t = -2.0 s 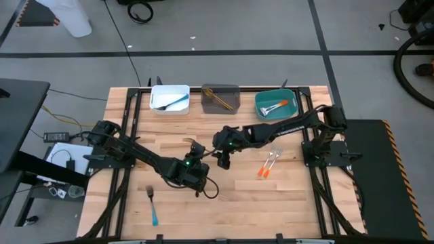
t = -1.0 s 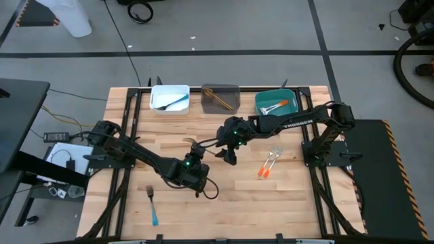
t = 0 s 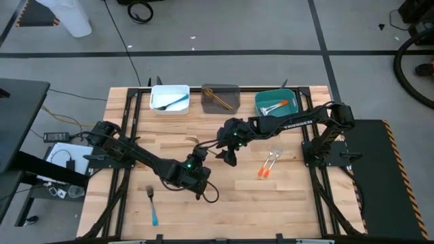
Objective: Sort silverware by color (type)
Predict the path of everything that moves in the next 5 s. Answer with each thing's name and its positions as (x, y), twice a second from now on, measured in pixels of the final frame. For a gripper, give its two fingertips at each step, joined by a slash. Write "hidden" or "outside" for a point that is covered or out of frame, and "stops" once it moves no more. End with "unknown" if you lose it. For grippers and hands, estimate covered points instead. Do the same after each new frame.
gold fork: (203, 147) (203, 147) (203, 147) (204, 147) (205, 146) (207, 145) (209, 143) (209, 144) (211, 139) (212, 134) (212, 129)
robot's left gripper: (207, 147)/(207, 148) (208, 147)/(207, 148) (208, 147)/(207, 148) (209, 146)/(209, 146) (209, 145)/(209, 146) (211, 145)/(211, 146) (215, 143)/(214, 144) (218, 147)/(217, 148) (217, 155)/(216, 160) (206, 155)/(205, 160) (200, 155)/(199, 159)
robot's right gripper: (216, 158)/(217, 149) (217, 159)/(218, 150) (217, 160)/(218, 151) (217, 160)/(218, 151) (218, 160)/(219, 151) (217, 158)/(218, 149) (218, 152)/(218, 148) (219, 149)/(219, 148) (220, 143)/(221, 141) (221, 138)/(221, 137) (220, 135)/(220, 134)

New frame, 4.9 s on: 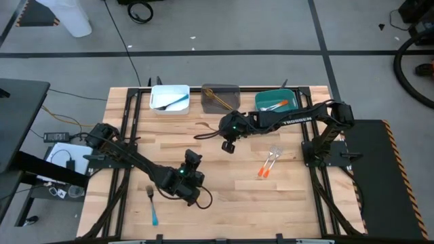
gold fork: (212, 129) (212, 129) (211, 130) (210, 124) (210, 112) (211, 101) (213, 95) (213, 92) (213, 90) (215, 90) (219, 92)
robot's left gripper: (202, 155)/(201, 160) (191, 147)/(191, 152) (185, 141)/(185, 147) (182, 140)/(184, 147) (186, 155)/(186, 162) (186, 157)/(185, 165) (187, 156)/(186, 163) stops
robot's right gripper: (220, 135)/(221, 134) (219, 135)/(220, 133) (219, 135)/(219, 134) (219, 133)/(220, 131) (213, 121)/(213, 119) (216, 109)/(216, 108) (213, 102)/(213, 101) (213, 98)/(214, 97) (214, 96)/(215, 95) (217, 92)/(218, 91) (224, 96)/(225, 95)

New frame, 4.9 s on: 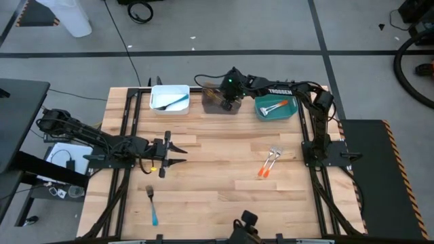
robot's right gripper: (224, 95)/(224, 94) (225, 97)/(226, 96) (225, 98)/(225, 97) (224, 99)/(225, 97) (223, 100)/(226, 96) (222, 101)/(224, 97) (219, 100)/(221, 96) (218, 99)/(220, 95) (217, 96)/(220, 92) (218, 99)/(220, 95) (212, 104)/(214, 100)

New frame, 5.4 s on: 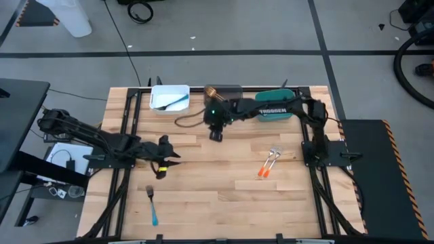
robot's left gripper: (180, 157)/(180, 163) (170, 168)/(168, 174) (161, 181)/(159, 187) (158, 189)/(155, 195) (154, 191)/(151, 197) (155, 195)/(151, 201) (155, 201)/(150, 205) (154, 201)/(149, 206) (154, 201)/(149, 206) (151, 203)/(149, 205) (152, 200)/(149, 202)
robot's right gripper: (209, 127)/(210, 123) (206, 140)/(207, 135) (206, 141)/(207, 136) (205, 143)/(206, 138) stops

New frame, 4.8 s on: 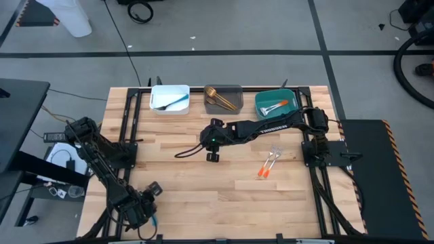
blue-handled fork: (151, 205) (152, 205) (152, 205) (153, 205) (154, 203) (157, 200) (160, 199) stops
robot's left gripper: (152, 202)/(149, 204) (152, 201)/(150, 202) (151, 204)/(150, 204) (151, 204)/(150, 205) (152, 202)/(152, 203) (155, 200)/(155, 201) (158, 197)/(158, 201) (161, 196)/(160, 200) stops

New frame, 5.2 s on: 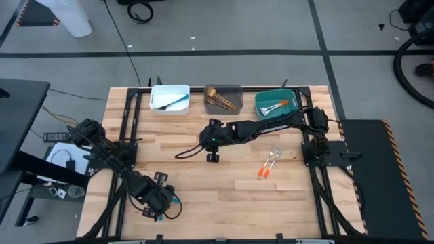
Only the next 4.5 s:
blue-handled fork: (161, 196) (160, 188) (159, 180) (161, 166) (163, 151) (165, 140) (165, 130) (164, 120) (167, 114) (169, 109)
robot's left gripper: (161, 196)/(161, 197) (159, 192)/(159, 192) (160, 180)/(160, 181) (163, 166)/(163, 166) (166, 150)/(166, 150) (165, 139)/(165, 140) (166, 129)/(166, 129) (165, 119)/(164, 120) (168, 114)/(168, 115) (170, 109)/(170, 110)
robot's right gripper: (202, 146)/(203, 140) (201, 145)/(202, 140) (202, 146)/(202, 141) (202, 148)/(203, 143) (211, 145)/(212, 140) (214, 146)/(215, 141) (215, 143)/(216, 138) (217, 142)/(217, 137) (221, 142)/(222, 137) (226, 140)/(227, 135)

